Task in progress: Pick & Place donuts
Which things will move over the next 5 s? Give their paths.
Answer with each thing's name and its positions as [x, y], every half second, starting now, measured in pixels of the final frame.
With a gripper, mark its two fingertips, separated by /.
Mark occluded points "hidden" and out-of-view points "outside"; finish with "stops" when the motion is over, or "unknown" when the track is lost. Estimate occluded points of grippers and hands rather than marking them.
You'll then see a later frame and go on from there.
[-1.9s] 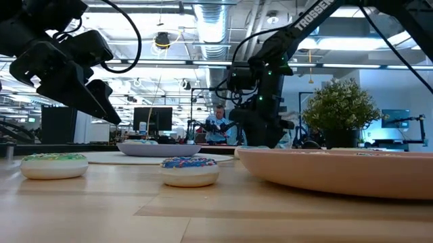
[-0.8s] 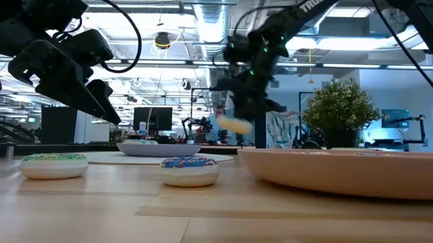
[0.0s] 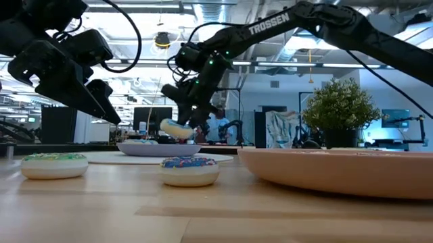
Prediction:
light blue frosted donut: [177, 129] [177, 130] [177, 132] [175, 132] [175, 139] [171, 139] [173, 144] stops
robot's left gripper: [120, 122]/[105, 116] [120, 122]/[105, 116] [120, 122]/[105, 116] [119, 122]/[103, 116] [119, 122]/[103, 116] [119, 122]/[103, 116] [119, 123]/[103, 115] [119, 123]/[106, 112] [123, 118]/[110, 106] [141, 92]/[130, 72] [145, 90]/[139, 72]
robot's right gripper: [178, 129]/[184, 131] [180, 130]/[186, 131] [179, 132]/[186, 132] [178, 132]/[185, 132] [174, 131]/[188, 133] [173, 133]/[184, 135] [183, 122]/[194, 125] [210, 113]/[217, 114] [257, 96]/[261, 99] [333, 90]/[337, 97] [348, 91]/[349, 98]

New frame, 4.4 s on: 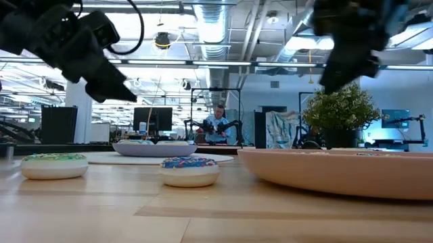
robot's left gripper: [137, 98]/[127, 80] [145, 90]/[139, 72] [143, 92]/[138, 75] [140, 97]/[134, 82] [139, 100]/[133, 85] [137, 103]/[132, 86] stops
robot's right gripper: [323, 88]/[326, 95] [348, 88]/[350, 95] [337, 41]/[336, 65] [335, 84]/[338, 103] outside outside outside outside outside outside [410, 99]/[422, 115]

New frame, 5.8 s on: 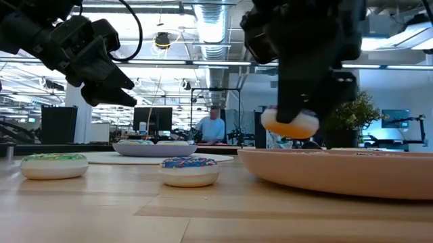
purple frosted donut: [290, 122] [297, 146] [301, 161] stops
robot's left gripper: [137, 104]/[134, 87] [136, 105]/[134, 88] [136, 105]/[133, 88] [136, 104]/[134, 88] [135, 107]/[132, 91] [133, 109]/[130, 94] stops
robot's right gripper: [293, 130]/[306, 145] [290, 144]/[303, 157] [292, 131]/[305, 145] [327, 54]/[335, 71] [405, 117]/[418, 119] [351, 129]/[367, 131] [339, 152]/[353, 149] [340, 163]/[354, 159] [340, 163]/[353, 159] [341, 163]/[351, 160] [340, 158]/[350, 156]

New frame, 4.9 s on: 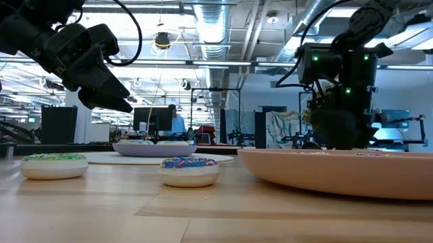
pale yellow donut: [348, 155] [337, 140] [252, 111] [179, 97] [164, 131] [164, 140] stops
robot's left gripper: [132, 110]/[129, 96] [132, 110]/[129, 96] [133, 108]/[129, 95] [125, 95]/[119, 81] [113, 87]/[104, 74] [112, 88]/[104, 75] [112, 88]/[104, 75] [112, 88]/[103, 74] [111, 90]/[106, 75] [132, 80]/[131, 65] [160, 76]/[157, 60]
robot's right gripper: [342, 162]/[351, 159] [322, 142]/[332, 143] [231, 63]/[239, 75] [161, 90]/[171, 96] [147, 135]/[159, 138] [153, 142]/[164, 144] [152, 142]/[168, 144] [179, 127]/[193, 128] [234, 112]/[242, 109] [324, 114]/[333, 116] [336, 117]/[346, 118]

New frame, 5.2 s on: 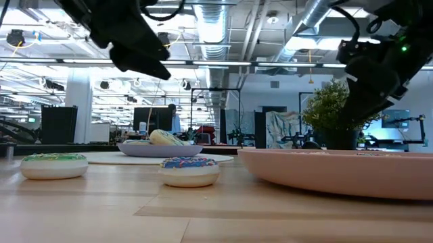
dark blue sprinkled donut: [189, 171] [189, 171] [189, 171] [189, 171] [191, 168] [213, 156] [277, 157] [342, 159] [381, 159] hidden hidden
robot's left gripper: [171, 77]/[169, 59] [201, 121]/[191, 118] [208, 171]/[197, 182] [194, 177]/[181, 189] [193, 178]/[183, 187] [213, 150]/[207, 152] [337, 51]/[359, 30] [393, 132]/outside [387, 164]/[431, 167] [363, 168]/[412, 172] [354, 118]/[394, 101]

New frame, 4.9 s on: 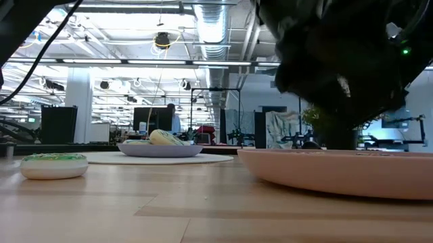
robot's left gripper: [357, 128]/[399, 113] [316, 102]/[337, 92] [257, 104]/[270, 108] [181, 105]/[183, 97] [142, 117]/[131, 119] [164, 104]/[153, 92] [169, 105]/[142, 89] [146, 93]/[118, 72] [115, 70]/[83, 44] [114, 81]/[86, 58] [113, 83]/[85, 61]
robot's right gripper: [340, 130]/[348, 128] [339, 129]/[347, 128] [340, 129]/[347, 128] [337, 127]/[345, 127] [327, 121]/[337, 124] [309, 106]/[320, 116] [312, 113]/[324, 122] [402, 114]/[411, 119] outside outside outside

